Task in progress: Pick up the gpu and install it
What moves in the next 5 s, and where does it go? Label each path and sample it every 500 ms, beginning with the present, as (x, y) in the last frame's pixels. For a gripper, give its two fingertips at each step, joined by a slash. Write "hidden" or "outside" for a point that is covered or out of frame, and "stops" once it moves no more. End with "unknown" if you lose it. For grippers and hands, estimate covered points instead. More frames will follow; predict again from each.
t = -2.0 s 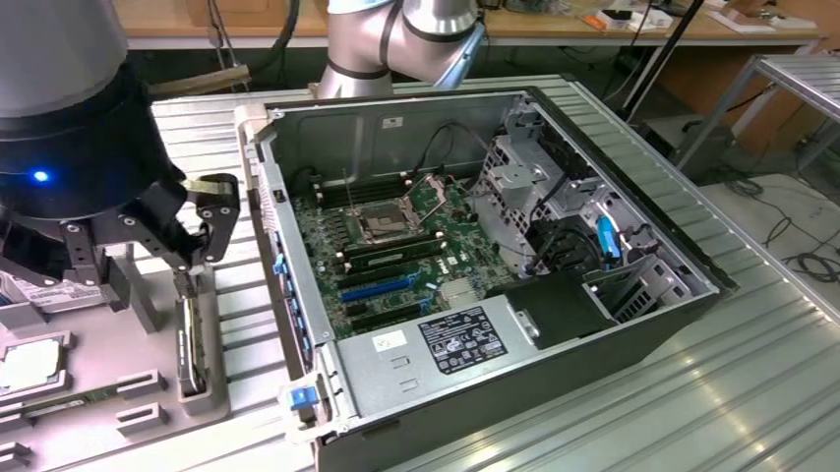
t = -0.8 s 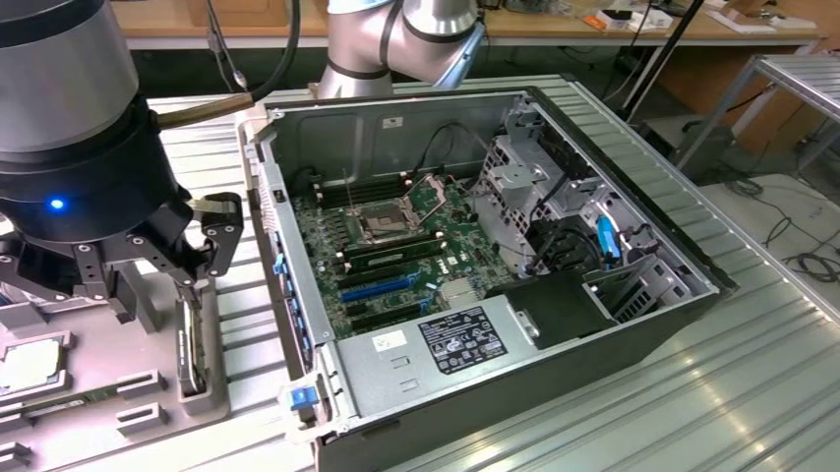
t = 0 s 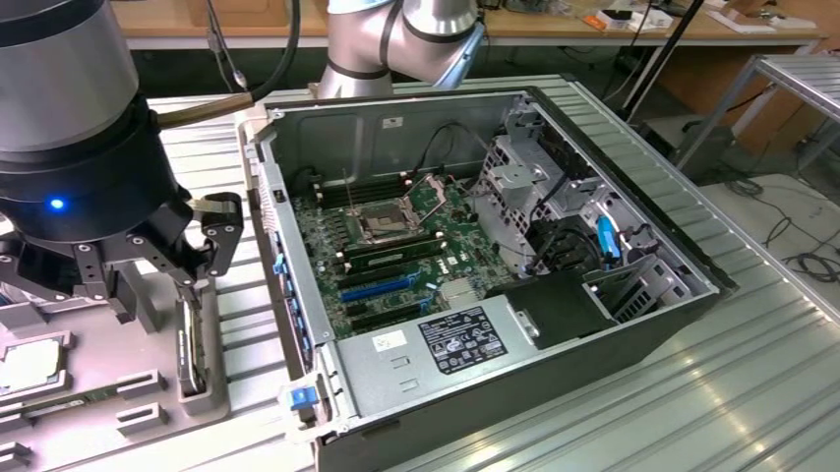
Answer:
gripper: (194, 298)/(133, 309) (193, 296)/(133, 307) (194, 291)/(134, 302) (195, 294)/(136, 304) (196, 291)/(138, 301) (197, 292)/(141, 302) (198, 293)/(143, 303) (199, 293)/(144, 303) (200, 295)/(146, 304) stops

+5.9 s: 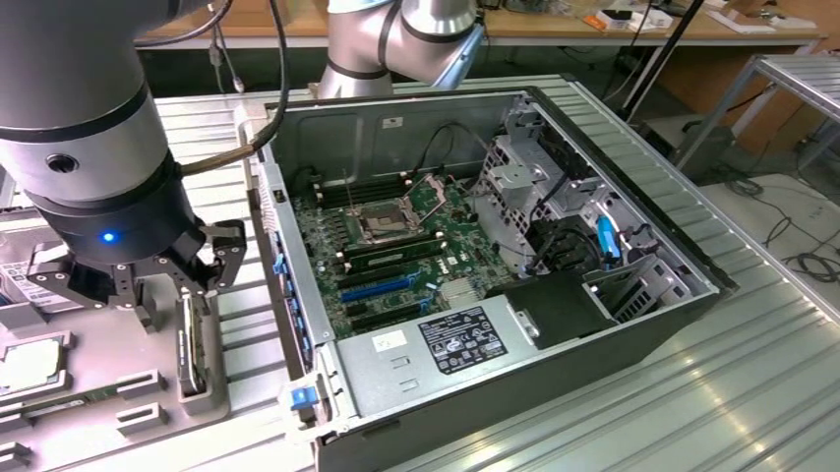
gripper: (205, 305)/(154, 314) (206, 308)/(156, 317) (204, 309)/(154, 318) (205, 314)/(157, 323) (207, 319)/(159, 328) (208, 322)/(161, 331) (209, 326)/(163, 336) (210, 329)/(164, 338) (209, 324)/(164, 333) stops

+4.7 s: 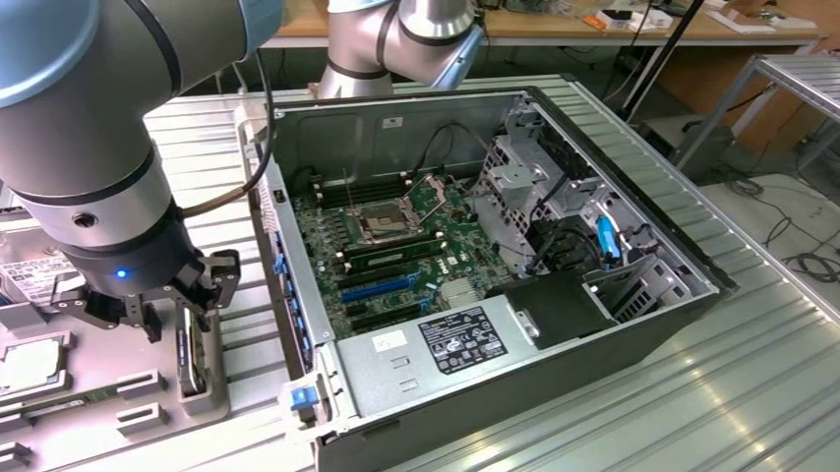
gripper: (205, 322)/(160, 331) (206, 322)/(161, 331) (208, 322)/(163, 331) (207, 322)/(165, 330) (204, 323)/(169, 330) (200, 324)/(175, 329) stops

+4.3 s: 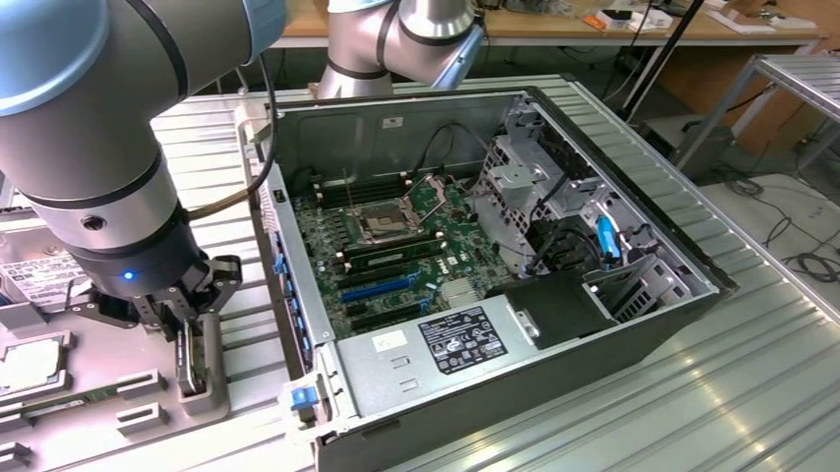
graphics card: (190, 338) (190, 338) (190, 338) (190, 338) (190, 338) (188, 336) (186, 333) (184, 330) (181, 326) (178, 322) (176, 318)
gripper: (200, 326)/(176, 331) (197, 326)/(178, 330) (197, 326)/(178, 330) (197, 326)/(178, 330) (197, 326)/(178, 330) (196, 323)/(177, 327) (194, 319)/(175, 322) (191, 313)/(171, 316) (189, 308)/(169, 312) (187, 303)/(167, 307) (184, 295)/(163, 299)

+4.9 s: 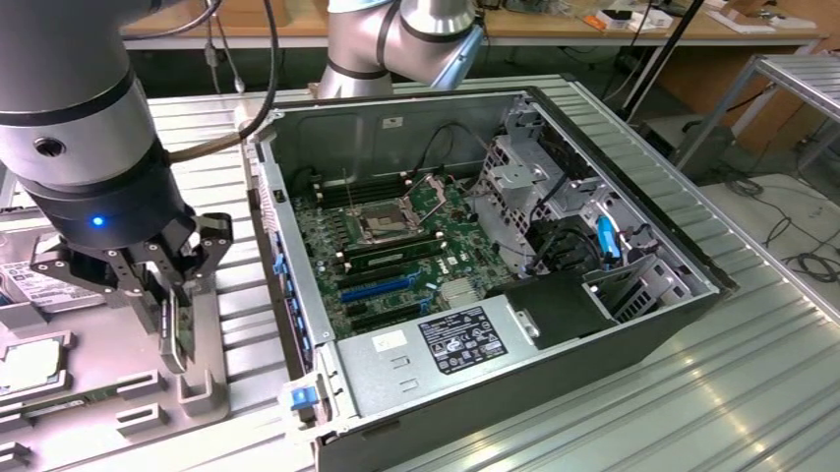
graphics card: (176, 319) (174, 315) (172, 311) (169, 306) (167, 303) (165, 299) (163, 294) (160, 290) (158, 284) (154, 277) (151, 270)
gripper: (184, 296)/(163, 300) (182, 292)/(161, 295) (180, 286)/(158, 290) (178, 281)/(156, 285) (176, 277)/(154, 281) (173, 271)/(150, 274) (171, 266)/(148, 270) (169, 262)/(146, 266) (167, 256)/(143, 260) (164, 250)/(140, 253) (161, 243)/(136, 246)

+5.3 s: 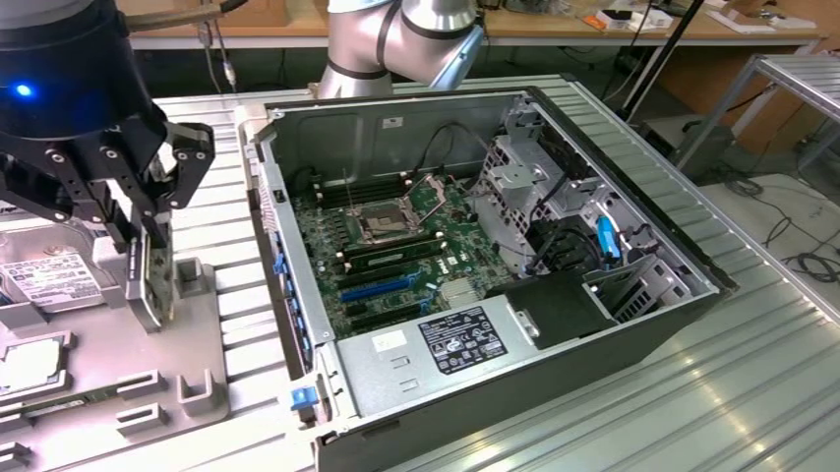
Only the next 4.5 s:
graphics card: (150, 266) (147, 261) (144, 255) (142, 249) (140, 247) (139, 244) (137, 238) (133, 231) (130, 224) (127, 218)
gripper: (158, 237)/(133, 240) (156, 231)/(130, 234) (154, 226)/(127, 229) (152, 221)/(125, 225) (150, 218)/(123, 221) (148, 214)/(121, 217) (146, 208)/(118, 211) (142, 200)/(114, 203) (139, 193)/(110, 196) (135, 183)/(106, 186)

